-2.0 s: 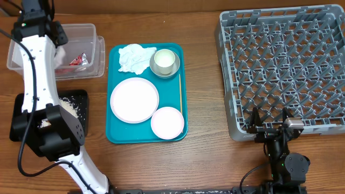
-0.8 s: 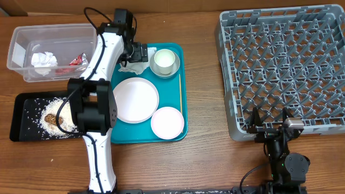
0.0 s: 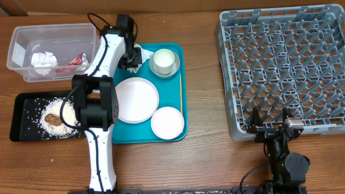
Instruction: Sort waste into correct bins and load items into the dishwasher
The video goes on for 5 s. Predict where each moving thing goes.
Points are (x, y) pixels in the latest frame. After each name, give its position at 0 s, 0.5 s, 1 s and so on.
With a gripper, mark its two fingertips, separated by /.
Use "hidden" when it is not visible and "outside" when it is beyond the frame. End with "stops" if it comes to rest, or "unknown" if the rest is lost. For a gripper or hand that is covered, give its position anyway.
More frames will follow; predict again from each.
large crumpled white napkin: (136, 58) hidden hidden (72, 51) stops
robot's left gripper: (131, 65)/(134, 65) (105, 18)/(106, 18) (50, 36)/(60, 32) (42, 55)/(67, 41) (5, 51)/(27, 25) outside/(17, 26) stops
robot's right gripper: (255, 107)/(283, 108) (255, 107)/(283, 108) (255, 107)/(283, 108) (255, 107)/(283, 108) (255, 107)/(283, 108) (255, 107)/(283, 108) (233, 123)/(252, 107) (247, 136)/(245, 116) (261, 88)/(278, 88) (174, 107)/(203, 98) (136, 131)/(160, 116)

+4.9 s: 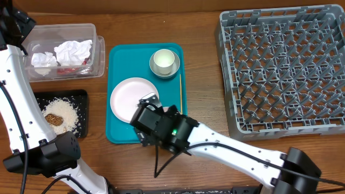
small pink bowl: (167, 123) (167, 123) (167, 123) (167, 123) (167, 122) (167, 121) (167, 120) (207, 82) (259, 34) (288, 8) (274, 15)
robot's right gripper: (143, 130)/(167, 115) (135, 130)/(154, 120) (145, 130)/(158, 124) (148, 130)/(157, 126) (150, 130)/(157, 127) (152, 130)/(156, 128) (154, 127)/(154, 127) (172, 85)/(172, 85) (271, 8)/(272, 8) outside (278, 6)/(278, 7)

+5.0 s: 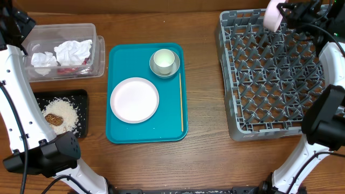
small pink bowl: (274, 15) (273, 22) (277, 30) (281, 37) (285, 43) (285, 43) (285, 43) (285, 43) (285, 43) (285, 43) hidden
pink plate: (134, 100) (134, 100) (134, 100) (134, 100) (134, 100) (134, 100) (134, 101) (135, 103) (135, 106) (161, 81) (226, 13)
robot's right gripper: (278, 6)/(278, 7) (277, 13)/(277, 14) (286, 18)/(286, 18) (303, 33)/(302, 35) (325, 41)/(325, 44) (238, 32)/(249, 37) (146, 91)/(172, 84) (153, 105)/(167, 104) (157, 106)/(160, 106) (168, 93)/(168, 93) (262, 22)/(262, 22)

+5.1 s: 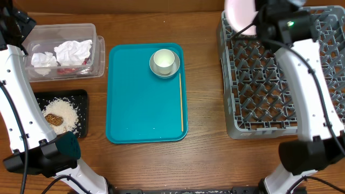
pink plate: (248, 8) (253, 16) (258, 25) (256, 40) stops
robot's right gripper: (282, 19)/(282, 19) (289, 30)/(289, 30) (281, 34)/(281, 34) (249, 29)/(274, 37) (186, 12)/(214, 19) (152, 61)/(168, 58) (150, 65)/(161, 62) (155, 66)/(162, 63) (159, 65)/(160, 65) (165, 47)/(165, 47) (288, 12)/(289, 12)

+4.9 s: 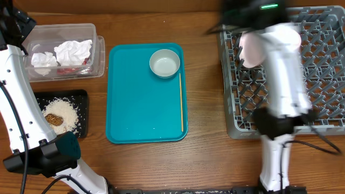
white cup: hidden (334, 30) (319, 46) (304, 61) (308, 63) (311, 71) (317, 80) stops
robot's right gripper: (246, 13)/(246, 13) outside (330, 44)/(330, 44) (316, 57)/(316, 57) (321, 59)/(321, 59) (325, 62)/(324, 62) (340, 78)/(340, 79) outside (323, 64)/(323, 64) (316, 71)/(316, 71) (317, 73)/(317, 73)

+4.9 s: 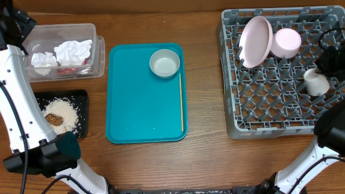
robot's right gripper: (317, 72)/(317, 72) (323, 79)/(323, 79) outside (336, 71)/(336, 71) (327, 77)/(327, 77) (324, 80)/(324, 80) (331, 76)/(331, 76) (336, 46)/(337, 47) (198, 12)/(221, 12) (145, 64)/(164, 57) (153, 76)/(162, 72)

